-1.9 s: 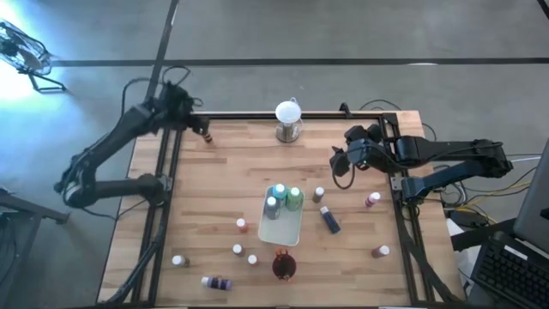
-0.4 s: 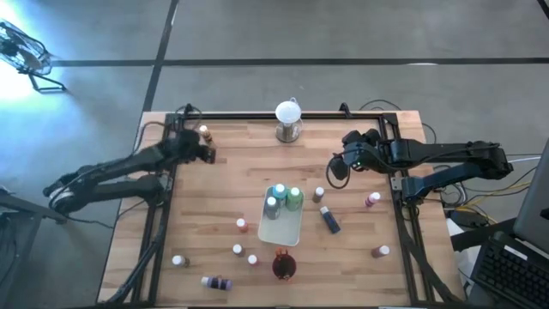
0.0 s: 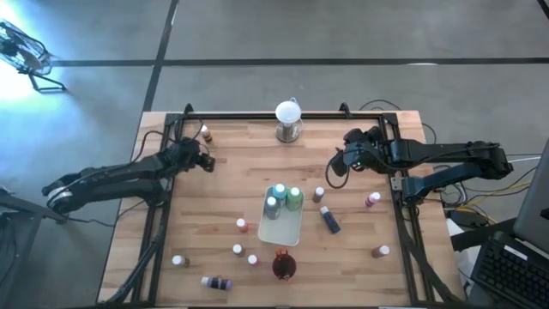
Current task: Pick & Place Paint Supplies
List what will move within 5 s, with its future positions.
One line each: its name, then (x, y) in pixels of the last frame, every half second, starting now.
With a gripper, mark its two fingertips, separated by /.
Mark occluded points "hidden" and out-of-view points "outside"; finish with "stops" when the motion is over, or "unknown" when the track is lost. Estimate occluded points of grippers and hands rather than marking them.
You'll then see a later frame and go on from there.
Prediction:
brown paint bottle: (206, 135) (206, 135) (207, 136) (207, 136) (208, 136) (208, 136) (222, 140) (227, 146) (227, 153) (227, 160) (219, 169)
robot's left gripper: (199, 150)/(208, 154) (200, 145)/(214, 153) (198, 139)/(213, 145) (200, 133)/(216, 139) (202, 132)/(214, 136) (205, 133)/(211, 135) (225, 140)/(228, 143) (235, 145)/(236, 149) (229, 150)/(230, 157) (230, 160)/(230, 166) (223, 169)/(222, 176)
robot's right gripper: (336, 148)/(349, 139) (336, 146)/(349, 136) (335, 142)/(351, 132) (335, 139)/(349, 130) (336, 138)/(348, 130) (337, 138)/(347, 131) (334, 144)/(345, 136) (321, 145)/(330, 137) (316, 143)/(324, 133) (315, 143)/(324, 130) (308, 150)/(312, 135)

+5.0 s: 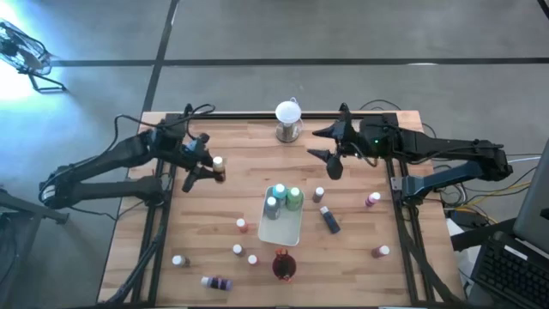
brown paint bottle: (219, 169) (224, 167) (231, 161) (238, 156) (241, 154) (241, 153) (240, 153) (246, 152) (269, 162) (303, 188) (306, 207)
robot's left gripper: (223, 169)/(222, 176) (228, 168)/(226, 174) (245, 157)/(244, 164) (245, 152)/(244, 159) (245, 152)/(244, 159) (245, 152)/(244, 159) (245, 152)/(244, 159) (244, 151)/(243, 161) (223, 141)/(224, 153) (213, 136)/(215, 148) (213, 132)/(215, 144)
robot's right gripper: (308, 150)/(312, 135) (301, 162)/(301, 145) (268, 158)/(269, 140) (247, 159)/(250, 142) (235, 158)/(239, 143) (236, 152)/(238, 143) (236, 150)/(237, 143) (238, 150)/(239, 144) (264, 158)/(265, 152) (305, 191)/(306, 184) (308, 210)/(309, 204)

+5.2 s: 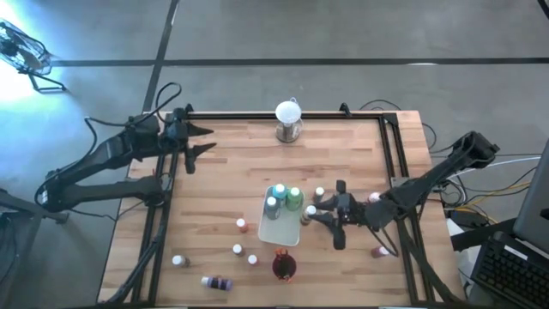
brown paint bottle: (308, 215) (304, 215) (297, 215) (295, 212) (297, 209) stops
robot's left gripper: (213, 132)/(216, 143) (216, 128)/(220, 139) (221, 126)/(224, 138) (221, 127)/(224, 138) (221, 127)/(224, 138) (221, 127)/(224, 138) (221, 127)/(224, 138) (221, 127)/(224, 138) (221, 127)/(224, 138) (223, 126)/(226, 137) (204, 106)/(213, 114)
robot's right gripper: (308, 214)/(309, 208) (305, 214)/(305, 208) (293, 215)/(295, 209) (294, 212)/(296, 207) (295, 209)/(297, 203) (294, 212)/(297, 201) (306, 207)/(308, 196) (342, 189)/(345, 178) (343, 184)/(346, 174) (329, 183)/(331, 173) (322, 190)/(323, 181)

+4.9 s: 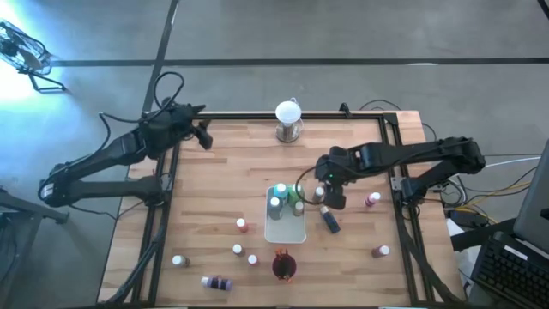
dark grey paint bottle: (318, 195) (318, 195) (318, 195) (318, 195) (317, 193) (318, 184) (314, 181) (305, 195) (298, 207) hidden hidden
robot's left gripper: (205, 107)/(214, 115) (194, 101)/(205, 107) stops
robot's right gripper: (323, 187)/(324, 179) (321, 196)/(323, 184) (318, 196)/(321, 184) (317, 197)/(319, 187) (316, 196)/(317, 190) (318, 188)/(320, 181) (315, 181)/(316, 173) (307, 201)/(306, 192) (297, 212)/(297, 203) (295, 207)/(297, 199) (296, 205)/(301, 200)

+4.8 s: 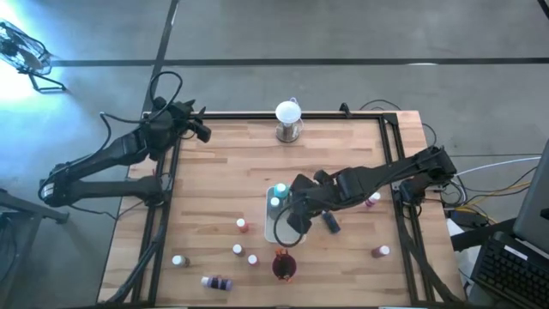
robot's right gripper: (294, 207)/(299, 200) (292, 205)/(298, 200) (289, 210)/(293, 204) (287, 206)/(292, 201) (287, 208)/(292, 203) stops

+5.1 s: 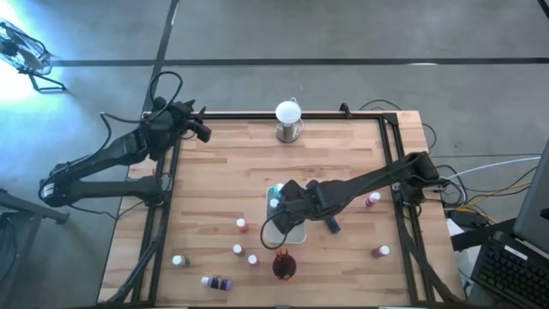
robot's right gripper: (285, 209)/(291, 202) (290, 207)/(295, 202) (306, 205)/(309, 201) (351, 207)/(352, 206) (367, 217)/(367, 217) (374, 215)/(374, 215) (375, 213)/(375, 213) (372, 208)/(372, 208) (370, 209)/(370, 209) (364, 202)/(365, 200) (349, 203)/(352, 197)

